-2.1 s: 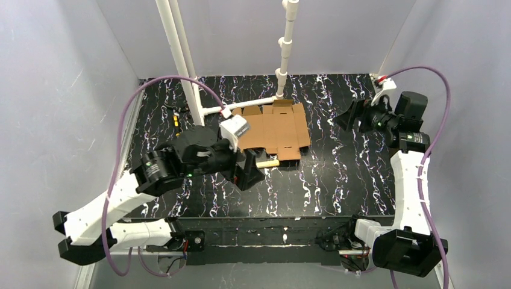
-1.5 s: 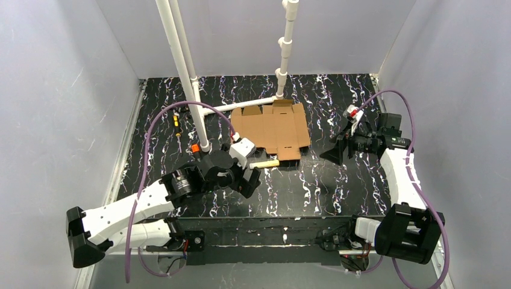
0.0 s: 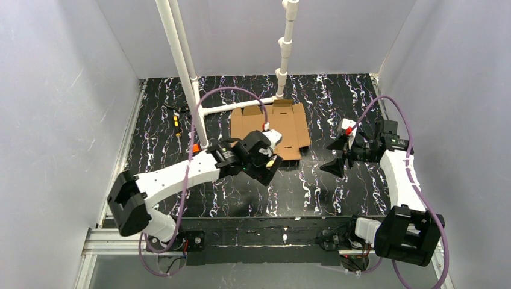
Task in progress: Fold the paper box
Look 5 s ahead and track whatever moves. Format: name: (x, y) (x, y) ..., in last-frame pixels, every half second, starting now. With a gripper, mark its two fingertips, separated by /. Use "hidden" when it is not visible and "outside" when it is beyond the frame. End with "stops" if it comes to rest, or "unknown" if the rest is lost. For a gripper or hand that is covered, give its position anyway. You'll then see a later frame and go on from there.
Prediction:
flat brown cardboard box blank: (270, 130) (270, 130) (270, 130) (270, 130) (270, 130) (270, 130) (270, 130) (270, 132) (271, 137) (272, 142) (287, 164)
small yellow stick: (264, 164) (264, 164) (264, 165) (251, 180) (219, 182) (194, 177) (189, 175) (189, 175) hidden hidden hidden
robot's left gripper: (255, 164)/(271, 177) (261, 158)/(272, 172) (268, 160)/(273, 168) (257, 175)/(259, 177) (213, 181)/(216, 180) (180, 169)/(196, 158) (201, 155)/(218, 151) (217, 168)/(228, 163) (220, 169)/(230, 164) (229, 176)/(239, 174) (239, 170)/(251, 176)
robot's right gripper: (320, 167)/(326, 148) (319, 167)/(326, 149) (319, 166)/(326, 148) (319, 167)/(326, 151) (318, 167)/(326, 151) (319, 165)/(327, 149) (314, 145)/(326, 137) (300, 126)/(313, 128) (299, 124)/(306, 127) (303, 134)/(303, 134) (317, 150)/(317, 150)

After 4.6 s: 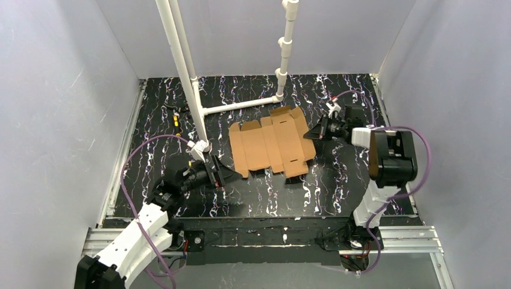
flat brown cardboard box blank: (272, 144) (289, 169) (288, 177) (285, 173) (284, 171) (282, 165) (280, 161) (279, 156) (279, 150) (281, 144) (284, 136)
robot's left gripper: (231, 177)/(241, 177) (241, 168)/(253, 174) (253, 151)/(267, 158) (254, 153)/(268, 158) (236, 152)/(248, 150) (230, 172)/(241, 167) (229, 180)/(240, 172) (235, 174)/(245, 167) (237, 169)/(247, 163) (233, 163)/(243, 157) (232, 155)/(241, 152)
robot's right gripper: (305, 135)/(305, 135) (317, 152)/(317, 152) (315, 155)/(315, 155) (314, 153)/(314, 153) (314, 151)/(314, 151) (312, 150)/(312, 150) (313, 148)/(313, 148) (312, 147)/(312, 147) (312, 140)/(312, 140) (313, 136)/(313, 136) (316, 126)/(316, 126)

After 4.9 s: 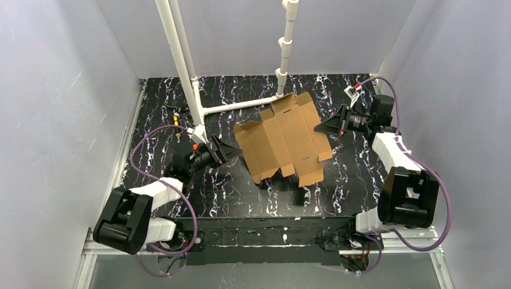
flat brown cardboard box blank: (284, 139) (284, 130) (281, 120) (278, 115) (273, 138) (269, 161) (267, 166) (265, 170) (264, 172) stops
robot's left gripper: (232, 155)/(242, 152) (234, 149)/(242, 148) (238, 143)/(244, 143) (241, 135)/(243, 137) (241, 146)/(241, 146) (239, 161)/(239, 161) (235, 168)/(235, 168) (236, 164)/(236, 164) (238, 155)/(238, 155) stops
robot's right gripper: (315, 127)/(315, 127) (318, 117)/(318, 117) (318, 105)/(318, 105) (317, 103)/(317, 103) (314, 125)/(314, 125) (307, 160)/(310, 160) (306, 157)/(309, 145) (278, 158)/(280, 146) (276, 135)/(277, 133) (274, 141)/(275, 140) (272, 148)/(274, 142)

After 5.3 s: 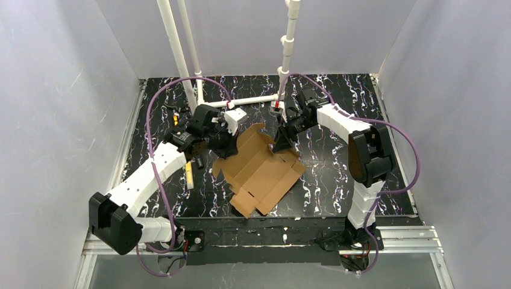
robot's right gripper: (272, 151)/(273, 144) (272, 155)/(270, 147) (274, 160)/(270, 153) (283, 149)/(278, 136) (278, 134)/(279, 129) (274, 145)/(273, 137) (275, 154)/(272, 147) (274, 156)/(269, 146) (284, 140)/(281, 130) (276, 136)/(276, 130) (275, 146)/(273, 138)

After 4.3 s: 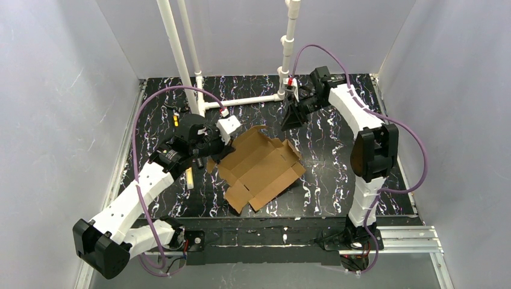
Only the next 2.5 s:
robot's right gripper: (281, 130)/(281, 126) (276, 144)/(274, 135) (272, 148)/(270, 142) (270, 150)/(268, 145) (269, 149)/(269, 149) (276, 146)/(275, 134)

